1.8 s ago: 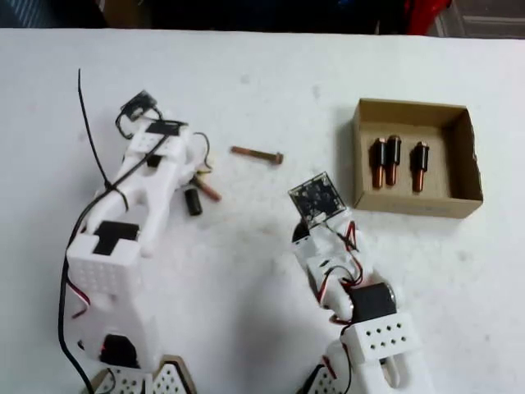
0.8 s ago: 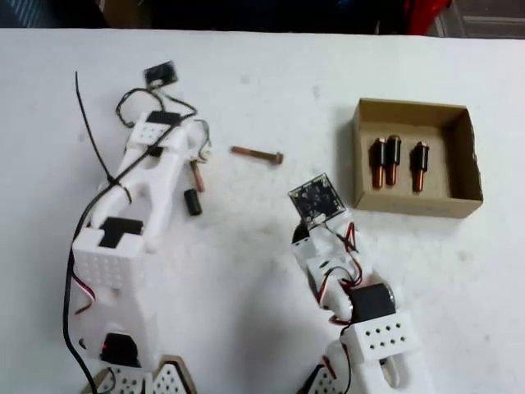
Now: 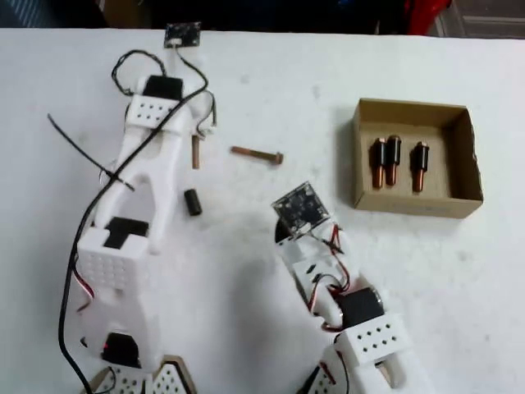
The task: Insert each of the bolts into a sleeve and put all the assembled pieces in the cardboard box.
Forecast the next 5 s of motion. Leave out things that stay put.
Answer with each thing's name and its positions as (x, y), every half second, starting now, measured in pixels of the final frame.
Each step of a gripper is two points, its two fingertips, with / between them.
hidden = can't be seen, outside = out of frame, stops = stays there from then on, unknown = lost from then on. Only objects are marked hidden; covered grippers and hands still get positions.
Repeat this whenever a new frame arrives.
copper bolt: (196, 141) (203, 146) (191, 151) (170, 195) (181, 170) (195, 153) (218, 160) (216, 159) (211, 159) (216, 165) (220, 173)
black sleeve: (286, 224) (275, 205) (272, 190) (254, 183) (244, 189) (237, 195) (237, 198) (233, 198) stops
left gripper: (189, 126)/(202, 126) (198, 126)/(211, 128) (187, 127)/(202, 130) (167, 166)/(183, 170) (173, 153)/(192, 155) (184, 143)/(206, 145) (205, 147)/(229, 150) (202, 146)/(226, 147) (197, 146)/(221, 146) (202, 153)/(224, 153) (206, 161)/(229, 161)
right gripper: (278, 220)/(290, 213) (267, 199)/(278, 193) (262, 182)/(274, 174) (244, 176)/(257, 168) (234, 183)/(246, 174) (225, 189)/(238, 180) (227, 191)/(240, 182) (223, 192)/(236, 182) stops

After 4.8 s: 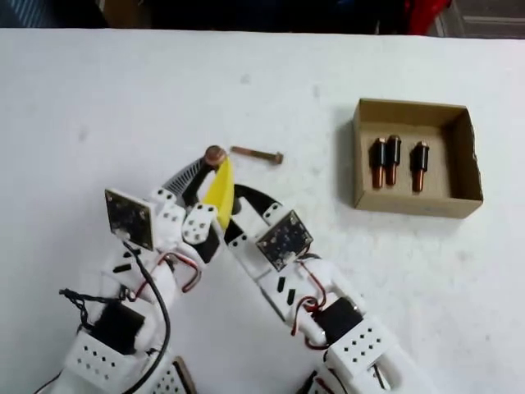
copper bolt: (219, 169) (222, 180) (227, 188) (227, 192) (235, 205) (247, 197) (267, 190) (272, 190) (310, 188) (369, 176) (385, 164)
black sleeve: (232, 200) (233, 201) (233, 202) (235, 203) (234, 201) (245, 195) (266, 188) (272, 188) (309, 186) (368, 174) hidden
left gripper: (205, 157)/(227, 157) (208, 168)/(231, 167) (212, 176)/(234, 174) (211, 174)/(242, 175) (211, 169)/(247, 174) (178, 154)/(214, 157) (145, 180)/(156, 181) (133, 212)/(138, 213) (123, 218)/(128, 218) (138, 245)/(145, 245) (142, 253)/(149, 253)
right gripper: (221, 194)/(234, 184) (221, 195)/(235, 185) (222, 195)/(235, 185) (224, 195)/(237, 185) (223, 195)/(236, 185) (233, 187)/(249, 176) (253, 181)/(270, 171) (258, 181)/(276, 171) (297, 180)/(315, 172) (356, 165)/(375, 163) (375, 152)/(392, 152)

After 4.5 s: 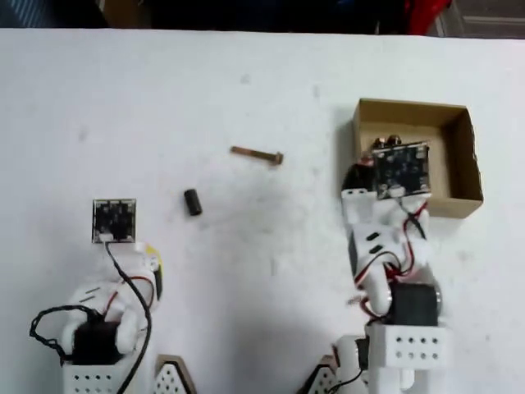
copper bolt: (369, 176) (385, 164) (401, 151) (413, 143) (408, 150) (406, 151) (406, 151) hidden hidden (407, 151) (407, 151)
black sleeve: (368, 174) hidden hidden hidden (408, 145) (406, 145) (407, 145) hidden hidden (408, 144) (408, 144)
left gripper: (138, 245)/(145, 245) (142, 253)/(149, 253) (145, 260)/(153, 261) (148, 267)/(156, 268) (148, 267)/(156, 268) (148, 267)/(156, 268) (148, 267)/(156, 268) (143, 266)/(150, 266) (139, 265)/(147, 265) (139, 265)/(146, 265) (129, 265)/(136, 264)
right gripper: (356, 165)/(375, 163) (375, 152)/(392, 152) (394, 140)/(408, 140) (408, 132)/(421, 133) (402, 142)/(418, 143) (398, 144)/(436, 151) (397, 135)/(437, 143) (386, 122)/(423, 125) (361, 106)/(396, 103) (295, 133)/(323, 123) (247, 164)/(271, 152)

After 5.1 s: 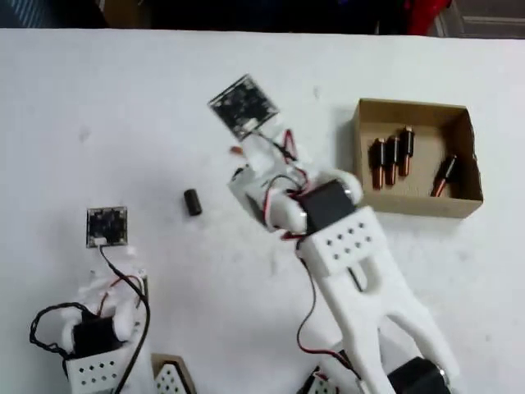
black sleeve: (193, 202) (193, 202) (193, 202) (193, 202) (193, 202) (193, 203) (194, 204) (194, 205) (203, 196) (208, 181) (235, 166)
left gripper: (126, 265)/(134, 264) (123, 266)/(130, 265) (114, 267)/(122, 265) (103, 268)/(111, 266) stops
right gripper: (239, 170)/(262, 158) (225, 174)/(249, 160) (208, 178)/(231, 164) (191, 186)/(212, 173) (186, 196)/(207, 183) (183, 201)/(205, 190) (182, 204)/(205, 194) (183, 208)/(202, 200) (192, 201)/(209, 195) (200, 184)/(215, 178) (226, 167)/(243, 162)

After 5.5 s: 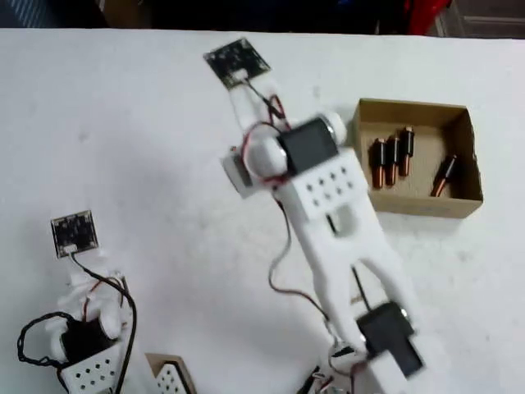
left gripper: (101, 268)/(108, 266) (101, 268)/(108, 266) (101, 268)/(108, 266) (101, 268)/(108, 266) (101, 268)/(108, 266) (101, 268)/(108, 266) (101, 268)/(108, 266) (101, 268)/(108, 266) (101, 268)/(108, 266) (104, 265)/(112, 263) (121, 251)/(128, 251)
right gripper: (249, 169)/(266, 162) (259, 217)/(273, 207) (263, 244)/(276, 234) (261, 259)/(274, 249) (260, 264)/(273, 254) (260, 264)/(273, 254) (259, 264)/(272, 254) (268, 249)/(281, 239) (281, 230)/(294, 221) (293, 216)/(306, 208) (305, 223)/(318, 216)

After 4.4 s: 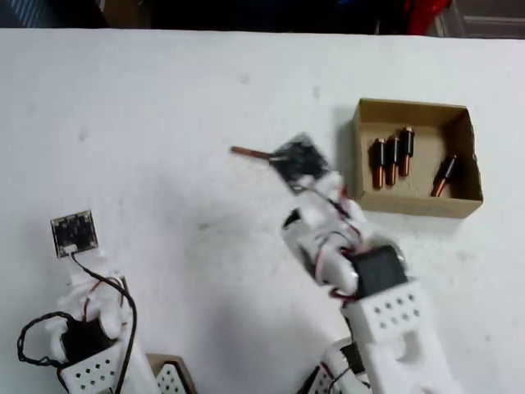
left gripper: (101, 268)/(108, 266) (117, 253)/(125, 254) (129, 238)/(137, 240) (125, 208)/(132, 211) (149, 171)/(156, 177) (172, 141)/(178, 148) (198, 131)/(201, 142) (222, 135)/(222, 151) (239, 138)/(239, 157) (257, 143)/(255, 164) (269, 148)/(266, 169)
right gripper: (290, 215)/(304, 207) (303, 222)/(316, 215) (312, 229)/(325, 223) (320, 230)/(333, 225) (321, 232)/(334, 227) (321, 233)/(334, 228) (321, 233)/(334, 228) stops

